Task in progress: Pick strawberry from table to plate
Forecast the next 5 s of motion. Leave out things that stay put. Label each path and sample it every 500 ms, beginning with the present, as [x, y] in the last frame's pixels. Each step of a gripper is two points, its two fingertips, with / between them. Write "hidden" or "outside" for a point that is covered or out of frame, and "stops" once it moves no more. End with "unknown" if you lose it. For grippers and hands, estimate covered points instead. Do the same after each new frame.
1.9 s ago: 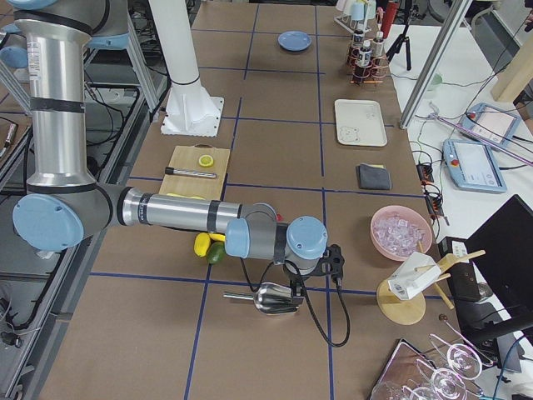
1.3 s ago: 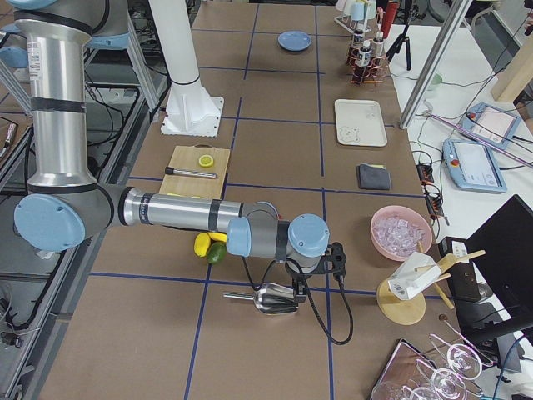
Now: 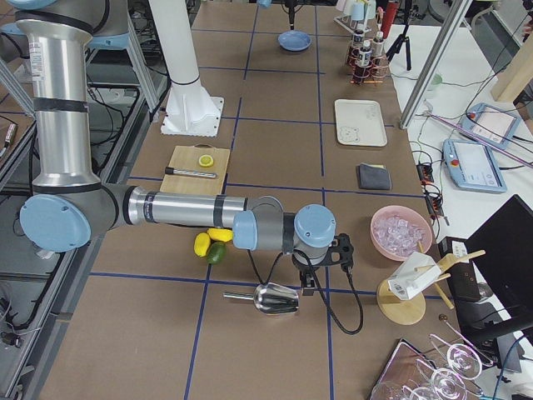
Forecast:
blue plate: [294, 40] [294, 40] [293, 40] [292, 41] [295, 42] [303, 46] [310, 49] [305, 66] [290, 94] [281, 110] [278, 115]
robot's left gripper: [291, 24]/[291, 31] [291, 28]/[290, 34] [290, 32]/[290, 36] [290, 35]/[290, 36] [293, 33]/[293, 34] [307, 23]/[307, 23] [312, 28]/[313, 29] [295, 63]/[295, 63] [279, 91]/[280, 91] [270, 102]/[270, 102] [269, 103]/[270, 104]
robot's right gripper: [303, 257]/[305, 287] [304, 256]/[307, 286] [305, 255]/[308, 285] [306, 254]/[309, 285] [306, 254]/[309, 285] [307, 253]/[310, 284] [314, 245]/[319, 275] [317, 242]/[323, 271] [319, 240]/[325, 270] stops

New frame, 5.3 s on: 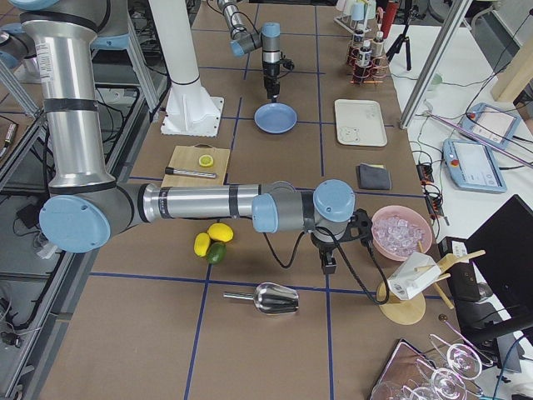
red strawberry: hidden hidden hidden [277, 218] [277, 218] [277, 218] [277, 218] [277, 218] [285, 183] [292, 147] [281, 115]
robot's left gripper: [269, 101]/[272, 103] [281, 80]/[288, 85] [293, 57]/[299, 63] [297, 49]/[302, 55] [297, 49]/[303, 56] [297, 50]/[303, 56] [297, 50]/[302, 56] [296, 50]/[302, 57] [297, 49]/[302, 56] [301, 41]/[305, 49] [306, 27]/[305, 37]
robot's right gripper: [320, 237]/[325, 266] [322, 219]/[325, 247] [317, 202]/[318, 226] [298, 199]/[298, 221] [286, 205]/[287, 226] [282, 207]/[283, 226] [279, 208]/[280, 225] [279, 213]/[280, 221] [282, 199]/[283, 206] [294, 145]/[294, 151] [282, 112]/[282, 117]

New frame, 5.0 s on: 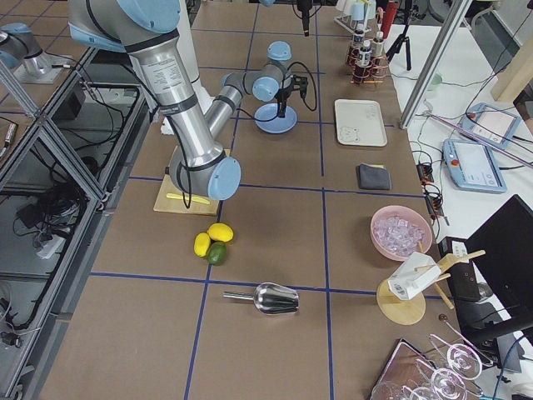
robot's left gripper: [306, 28]/[306, 37] [308, 20]/[306, 30] [308, 19]/[306, 29] [308, 19]/[306, 29] [308, 19]/[306, 29] [312, 13]/[310, 23] [316, 1]/[312, 10] outside/[308, 2] outside/[302, 1] outside/[293, 4] outside
robot's right gripper: [283, 113]/[282, 118] [279, 110]/[278, 115] [279, 114]/[278, 118] [277, 115]/[276, 120] [279, 109]/[278, 121] [293, 99]/[291, 115] [304, 118]/[305, 133] [308, 162]/[315, 181] [300, 218]/[308, 244] [308, 231]/[317, 258] [309, 238]/[316, 267]

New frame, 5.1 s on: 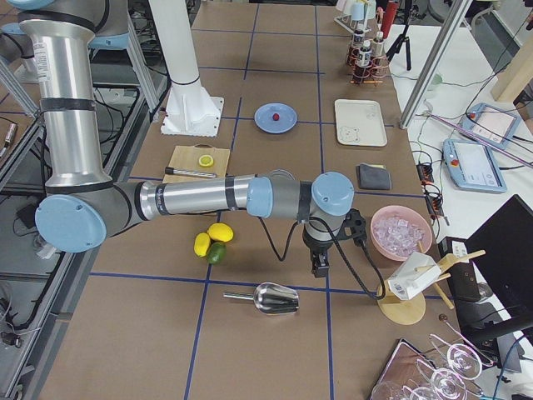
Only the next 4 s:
robot's right gripper: [309, 241]/[315, 271] [308, 246]/[312, 277] [304, 250]/[308, 281] [302, 260]/[306, 291] stops

